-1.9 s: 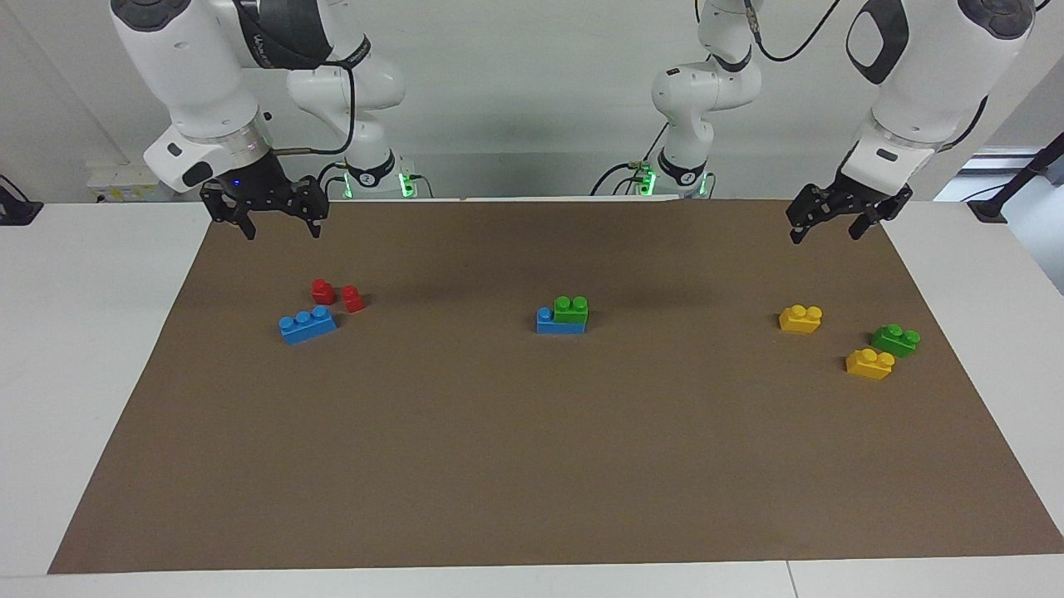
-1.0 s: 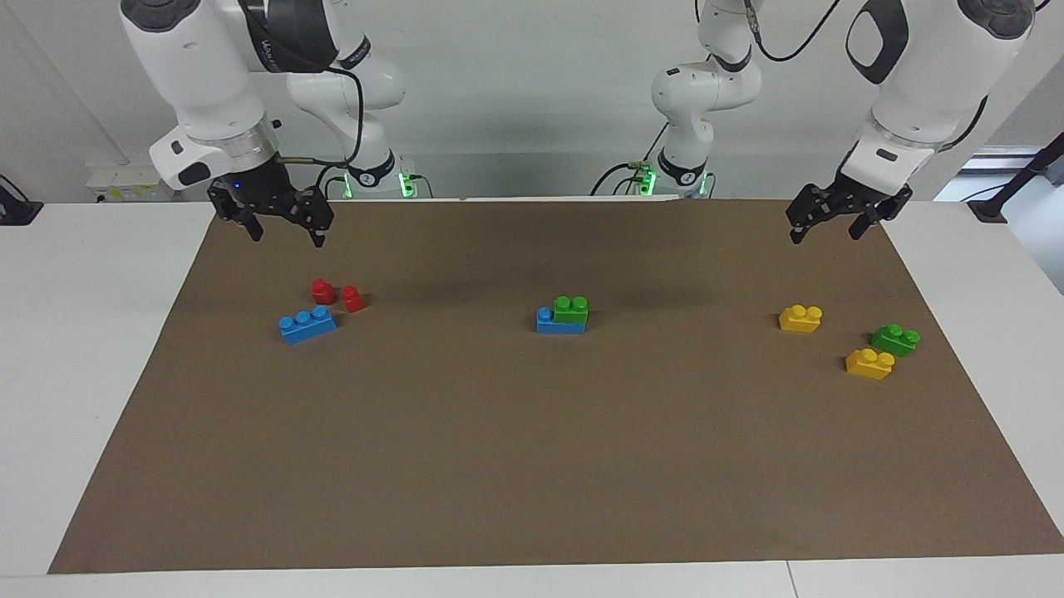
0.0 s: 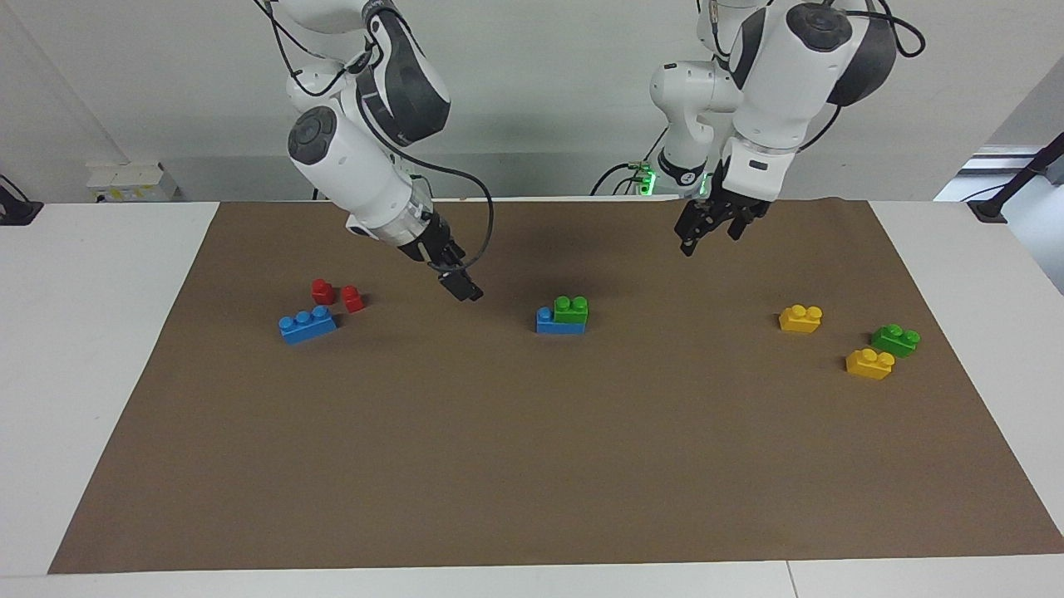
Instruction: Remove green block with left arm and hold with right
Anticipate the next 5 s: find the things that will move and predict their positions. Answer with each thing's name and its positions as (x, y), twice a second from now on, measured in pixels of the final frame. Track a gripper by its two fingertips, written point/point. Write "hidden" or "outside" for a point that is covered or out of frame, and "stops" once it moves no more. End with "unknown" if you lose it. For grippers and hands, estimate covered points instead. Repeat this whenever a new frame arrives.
green block: (570, 309) (570, 309) (570, 309) (570, 309) (570, 309) (570, 310) (569, 311) (568, 311) (566, 311) (569, 305) (608, 296)
long blue block: (560, 322) (560, 322) (560, 322) (560, 322) (560, 322) (560, 322) (561, 323) (562, 324) (560, 326) (560, 326) (525, 329)
robot's left gripper: (692, 252)/(735, 237) (633, 264)/(650, 234) (604, 289)/(603, 254) (599, 320)/(590, 284) (594, 326)/(584, 290) (586, 330)/(576, 294) (586, 331)/(576, 295) (584, 326)/(578, 306) (579, 321)/(576, 308) (592, 308)/(589, 294) (623, 300)/(619, 287)
robot's right gripper: (460, 259)/(476, 295) (502, 286)/(509, 325) (523, 298)/(527, 337) (536, 300)/(539, 337) (546, 302)/(549, 336) (550, 316)/(552, 329) (550, 316)/(552, 329) (550, 317)/(552, 329) (549, 319)/(550, 332) (549, 319)/(550, 332) (526, 323)/(528, 337)

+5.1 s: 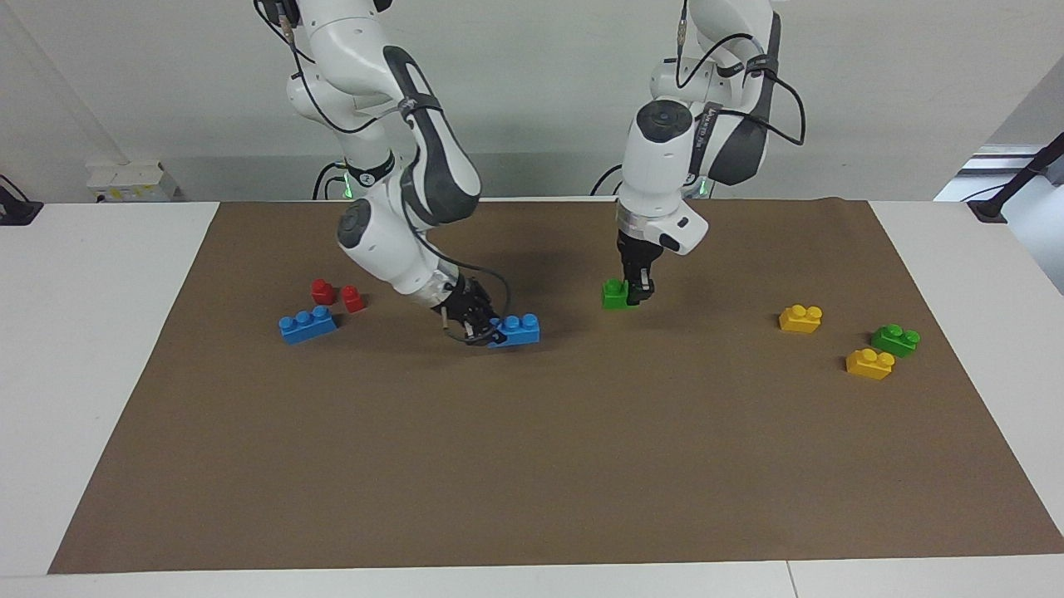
green block: (619, 294) (715, 315) (771, 335) (788, 358) (796, 374) stops
long blue block: (515, 331) (388, 336) (366, 342) (359, 348) stops
robot's left gripper: (634, 304)/(630, 290) (735, 325)/(731, 310) (799, 348)/(797, 335) (802, 372)/(804, 359) (809, 386)/(812, 373) (811, 396)/(822, 363) (819, 356)/(848, 327) (816, 292)/(861, 275) (818, 271)/(865, 254) (822, 255)/(871, 238) (823, 241)/(875, 227)
robot's right gripper: (503, 326)/(504, 340) (373, 333)/(375, 346) (349, 340)/(350, 353) (349, 347)/(350, 360) (337, 330)/(342, 364) (292, 286)/(325, 305) (274, 236)/(330, 236) (268, 239)/(326, 237) (245, 246)/(306, 246) stops

